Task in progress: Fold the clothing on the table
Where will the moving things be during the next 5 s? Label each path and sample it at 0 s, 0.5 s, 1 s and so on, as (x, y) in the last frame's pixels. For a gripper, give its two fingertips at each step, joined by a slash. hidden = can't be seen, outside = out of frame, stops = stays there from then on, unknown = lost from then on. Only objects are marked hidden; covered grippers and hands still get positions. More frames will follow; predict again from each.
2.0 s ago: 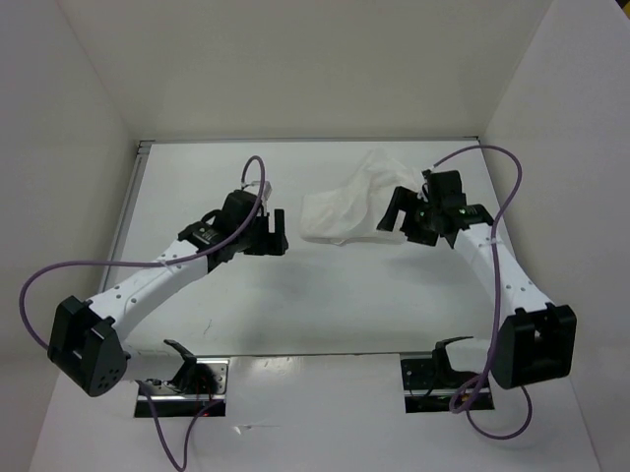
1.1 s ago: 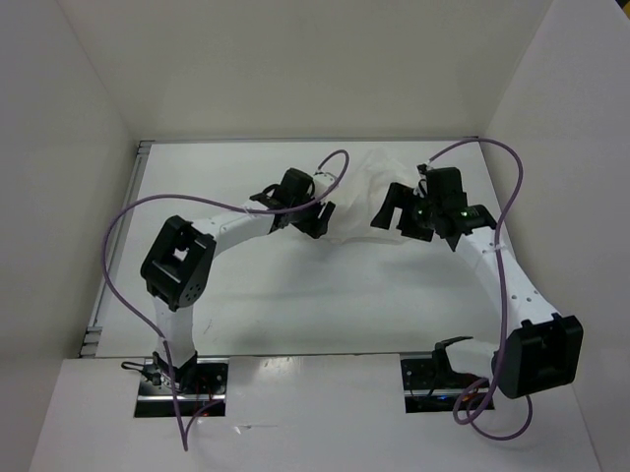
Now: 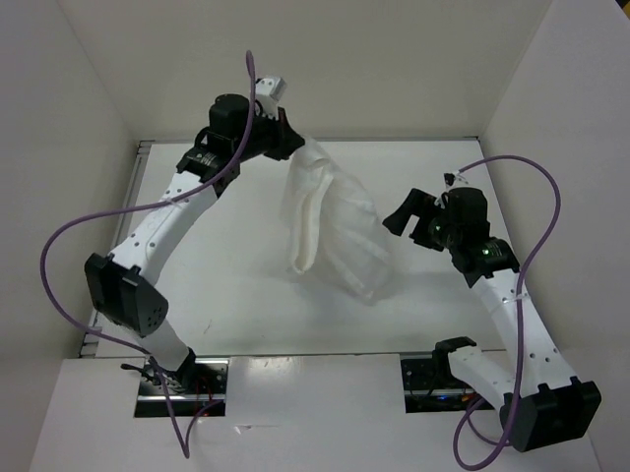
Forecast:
white pleated skirt: (332, 221) (338, 205) (344, 193) (343, 208) (350, 217) (329, 226) (307, 236) (294, 241) stops
robot's left gripper: (303, 144)/(303, 144) (326, 152)/(326, 152) (313, 130)/(313, 130) (277, 220)/(277, 220) (350, 186)/(350, 186) (277, 213)/(277, 213) (243, 248)/(243, 248) (239, 267)/(239, 267) stops
robot's right gripper: (386, 220)/(413, 231) (391, 220)/(418, 232) (391, 224)/(417, 236) (386, 226)/(412, 238) (384, 227)/(410, 238) (383, 228)/(409, 239) (359, 250)/(372, 253) (347, 274)/(358, 277) (346, 283)/(354, 285) (331, 283)/(337, 285) (364, 263)/(364, 263)

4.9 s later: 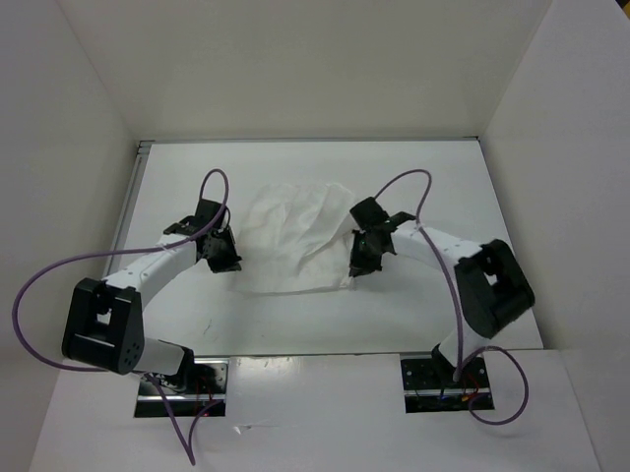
white pleated skirt: (294, 241) (316, 227) (325, 160) (327, 169) (323, 199) (319, 204) (313, 270) (316, 259) (319, 234) stops
robot's left gripper: (239, 267)/(239, 267) (261, 256)/(261, 256) (273, 178)/(273, 178) (259, 135)/(259, 135) (262, 186)/(262, 186) (260, 171)/(260, 171) (235, 237)/(235, 237) (260, 216)/(260, 216) (269, 196)/(269, 195) (263, 233)/(264, 232) (266, 237)/(276, 229)
robot's right gripper: (353, 273)/(353, 273) (387, 252)/(387, 252) (400, 173)/(400, 173) (414, 144)/(414, 144) (403, 198)/(403, 198) (404, 170)/(404, 170) (416, 228)/(416, 228) (379, 213)/(379, 213) (384, 195)/(384, 195) (389, 239)/(389, 239) (392, 244)/(392, 244)

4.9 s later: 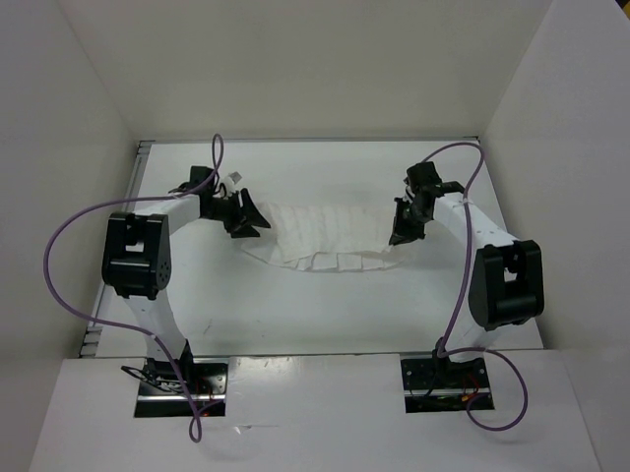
white pleated skirt: (320, 236) (320, 236) (321, 236) (323, 237) (322, 240) (319, 245) stops
robot's left gripper: (261, 234)/(271, 226) (276, 246)/(284, 241) (281, 244)/(286, 240) (287, 235)/(287, 235) (279, 224)/(279, 224) (272, 238)/(272, 238) (252, 233)/(261, 229) (285, 212)/(285, 212) (283, 239)/(283, 239) (283, 241)/(283, 241) (288, 208)/(288, 208)
robot's right gripper: (392, 243)/(392, 243) (392, 245)/(392, 245) (393, 245)/(393, 245) (393, 248)/(393, 248) (392, 248)/(392, 248) (388, 255)/(388, 255) (387, 211)/(404, 215) (384, 218)/(409, 223) (381, 223)/(403, 230) (377, 240)/(379, 241) (377, 237)/(377, 237)

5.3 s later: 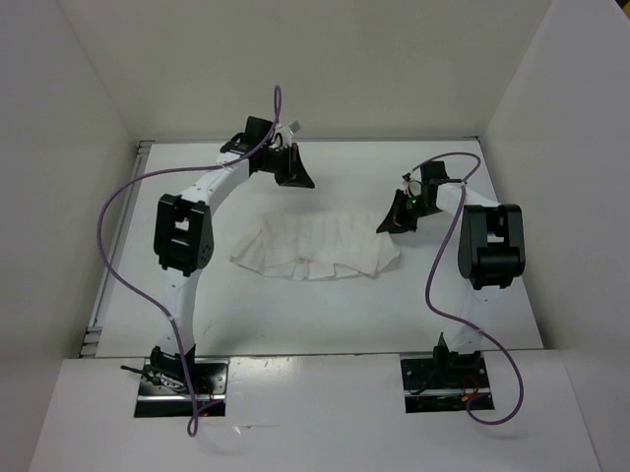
white pleated skirt: (317, 246) (314, 243) (309, 240) (304, 236) (297, 234) (288, 234) (285, 234) (294, 234) (315, 234) (315, 237) (312, 240)
robot's left gripper: (315, 187)/(315, 187) (325, 217)/(325, 217) (317, 222)/(317, 222) (325, 223)/(325, 223) (338, 229)/(342, 228) (253, 185)/(260, 182) (226, 233)/(232, 231) (243, 240)/(247, 239) (280, 243)/(284, 242) (279, 243)/(283, 242) (237, 205)/(243, 204)
robot's right gripper: (378, 232)/(378, 232) (370, 227)/(370, 227) (364, 205)/(364, 205) (331, 200)/(331, 200) (321, 198)/(321, 198) (319, 195)/(319, 195) (320, 192)/(320, 192) (322, 193)/(322, 193) (323, 196)/(323, 196) (289, 225)/(290, 225) (286, 199)/(292, 201)

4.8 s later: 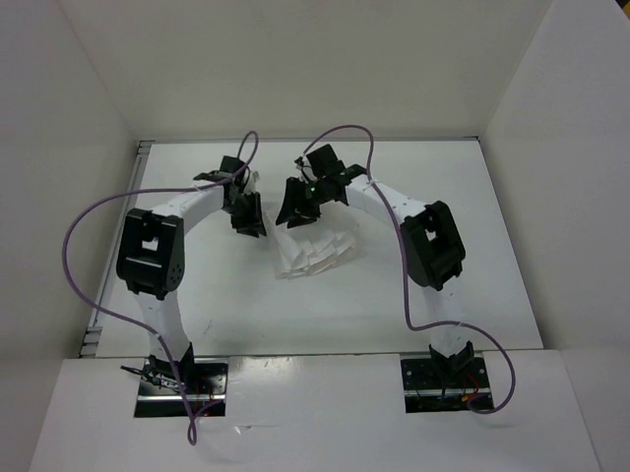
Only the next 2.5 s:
robot's left gripper: (259, 235)/(265, 234) (269, 197)/(273, 196) (278, 245)/(281, 244) (276, 268)/(279, 266) (267, 248)/(276, 246) (248, 262)/(261, 259)
robot's right gripper: (277, 223)/(287, 225) (314, 179)/(314, 179) (334, 208)/(334, 208) (341, 241)/(341, 241) (353, 224)/(358, 226) (379, 220)/(404, 233)

